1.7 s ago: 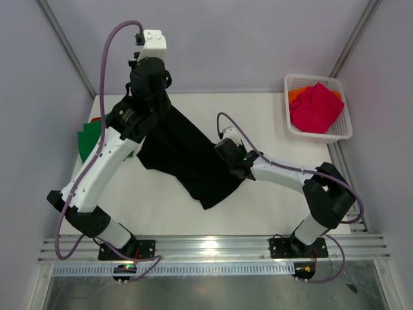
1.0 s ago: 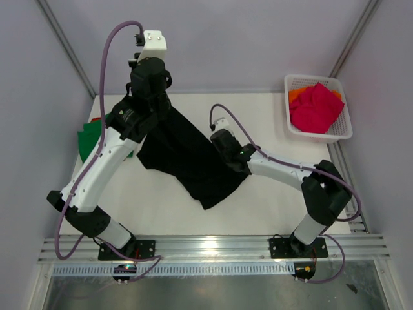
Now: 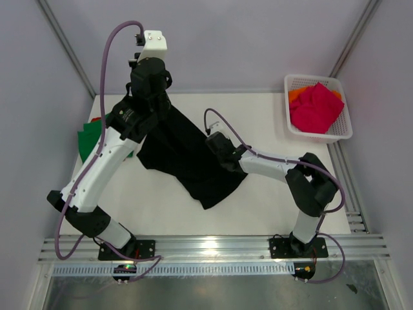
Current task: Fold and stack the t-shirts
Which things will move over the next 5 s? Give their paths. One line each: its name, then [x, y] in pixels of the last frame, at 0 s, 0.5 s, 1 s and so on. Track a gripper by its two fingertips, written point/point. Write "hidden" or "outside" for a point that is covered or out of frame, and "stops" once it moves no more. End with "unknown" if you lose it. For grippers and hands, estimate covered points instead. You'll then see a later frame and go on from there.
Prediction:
black t-shirt: [188, 153] [188, 154] [188, 154] [190, 151] [194, 144] [203, 121] [197, 113] [188, 120] [152, 146] [123, 150] [148, 147]
robot's left gripper: [137, 69]/[137, 69] [138, 69]/[138, 69] [140, 72]/[140, 72] [139, 72]/[139, 72] [137, 70]/[137, 70] [123, 55]/[123, 55] [106, 45]/[106, 45] [80, 45]/[80, 45] [43, 48]/[43, 48] [71, 47]/[71, 47] [192, 49]/[192, 49]
robot's right gripper: [227, 155]/[231, 153] [226, 149]/[230, 147] [227, 151]/[228, 151] [231, 148]/[231, 148] [244, 126]/[244, 126] [269, 84]/[269, 84] [287, 75]/[287, 75] [329, 67]/[329, 67] [349, 72]/[349, 72] [269, 98]/[277, 99] [235, 123]/[242, 122]

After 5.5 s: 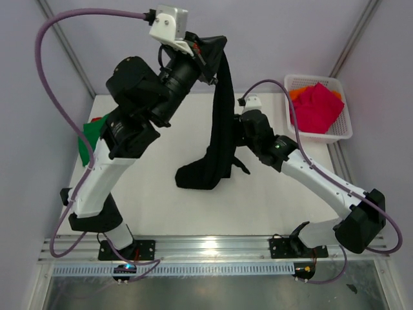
black t-shirt: [217, 136] [212, 147] [202, 163] [201, 163] [199, 163] [198, 162] [197, 161] [196, 161] [196, 160] [196, 160] [200, 147]
robot's left gripper: [225, 36]/[225, 36] [156, 44]/[156, 44] [178, 76]/[178, 76] [176, 75]/[176, 75] [173, 77]/[173, 77] [167, 74]/[167, 74] [168, 75]/[168, 75] [166, 75]/[166, 75] [164, 73]/[164, 73] stops
robot's right gripper: [231, 132]/[237, 132] [225, 136]/[231, 135] [215, 155]/[221, 154] [208, 210]/[215, 205] [188, 204]/[196, 195] [200, 201]/[207, 194] [199, 200]/[206, 192] [195, 197]/[201, 190] [195, 199]/[201, 192] [197, 196]/[199, 195] [210, 182]/[210, 181]

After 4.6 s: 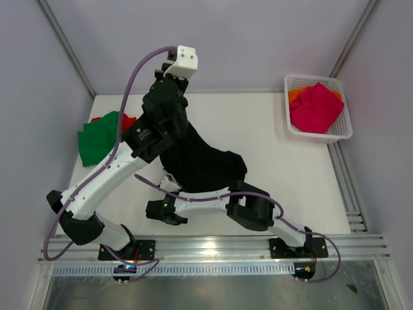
black t-shirt: [196, 160] [200, 146] [201, 150] [205, 138] [212, 118] [210, 108] [205, 106] [202, 100] [200, 93] [202, 99] [208, 113]
robot's left gripper: [162, 72]/[162, 72] [162, 72]/[162, 72] [161, 72]/[161, 72] [158, 63]/[158, 63] [127, 33]/[127, 33] [75, 19]/[75, 19] [57, 20]/[57, 20] [26, 12]/[26, 12] outside outside [46, 11]/[46, 11]
robot's right gripper: [198, 195]/[199, 194] [216, 167]/[216, 167] [230, 139]/[230, 139] [242, 128]/[242, 128] [298, 72]/[298, 72] [333, 50]/[334, 50] [364, 43]/[365, 43] [367, 34]/[367, 35] [389, 9]/[389, 9] [402, 11]/[403, 11] [374, 36]/[374, 36]

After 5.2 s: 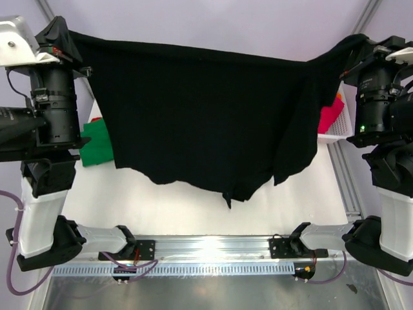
black t-shirt: [208, 113] [205, 131] [203, 146] [202, 120] [202, 110] [299, 188] [275, 170] [270, 173] [265, 177] [261, 180] [261, 180]
robot's left gripper: [58, 15]/[58, 15] [49, 68]/[49, 68] [128, 39]/[128, 39] [107, 17]/[107, 17] outside [24, 61]/[24, 61] [113, 66]/[113, 66] [147, 88]/[147, 88] [179, 144]/[179, 144] [200, 174]/[200, 174] [207, 182]/[216, 181]
robot's right gripper: [363, 36]/[363, 36] [323, 74]/[323, 75] [259, 58]/[260, 58] [268, 43]/[268, 43] [364, 76]/[364, 76] [346, 83]/[346, 83] [266, 79]/[266, 79] [231, 105]/[231, 105] [241, 111]/[241, 111] [269, 120]/[269, 120] [278, 128]/[278, 128]

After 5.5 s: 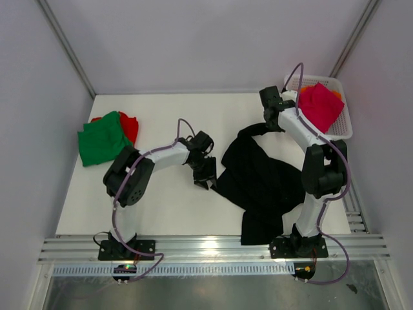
black t-shirt: [261, 180] [261, 180] [251, 180] [222, 169] [211, 164] [202, 161] [206, 163] [208, 165] [208, 165] [209, 164] [214, 167]
robot's left gripper: [209, 189]/[218, 187] [218, 189]/[218, 189] [199, 162]/[199, 162] [147, 138]/[147, 138] [121, 112]/[121, 112] [118, 112]/[131, 110] [156, 141]/[171, 142] [166, 154]/[181, 154] [171, 156]/[186, 155] [170, 154]/[184, 154] [166, 151]/[181, 151]
robot's right gripper: [280, 129]/[280, 129] [281, 127]/[281, 127] [282, 128]/[282, 128] [282, 127]/[282, 127] [273, 126]/[273, 126] [279, 135]/[279, 135] [276, 137]/[282, 139] [269, 134]/[280, 137] [235, 187]/[247, 188] [225, 192]/[236, 192] [243, 197]/[254, 202]

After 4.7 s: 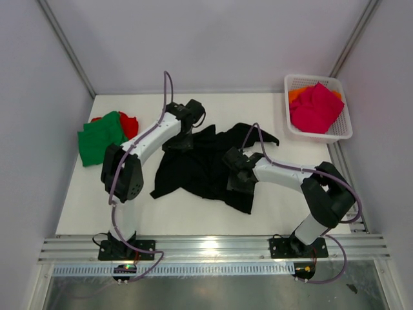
black t-shirt: [210, 163] [218, 171] [220, 173] [220, 173] [220, 173] [220, 172] [208, 166] [187, 166] stops
robot's left gripper: [167, 152]/[182, 152] [168, 154]/[183, 154] [162, 186]/[176, 186] [166, 185]/[179, 184] [173, 181]/[174, 181] [173, 174]/[173, 174] [153, 144]/[153, 144] [130, 147]/[140, 144] [152, 160]/[163, 158] [170, 176]/[181, 175] [171, 178]/[181, 176]
robot's right gripper: [233, 191]/[244, 193] [252, 200]/[264, 205] [252, 186]/[265, 191] [253, 189]/[265, 194] [255, 189]/[268, 194] [257, 190]/[270, 194] [258, 192]/[271, 196] [254, 190]/[267, 193] [231, 184]/[243, 185] [216, 183]/[227, 184] [195, 168]/[206, 169]

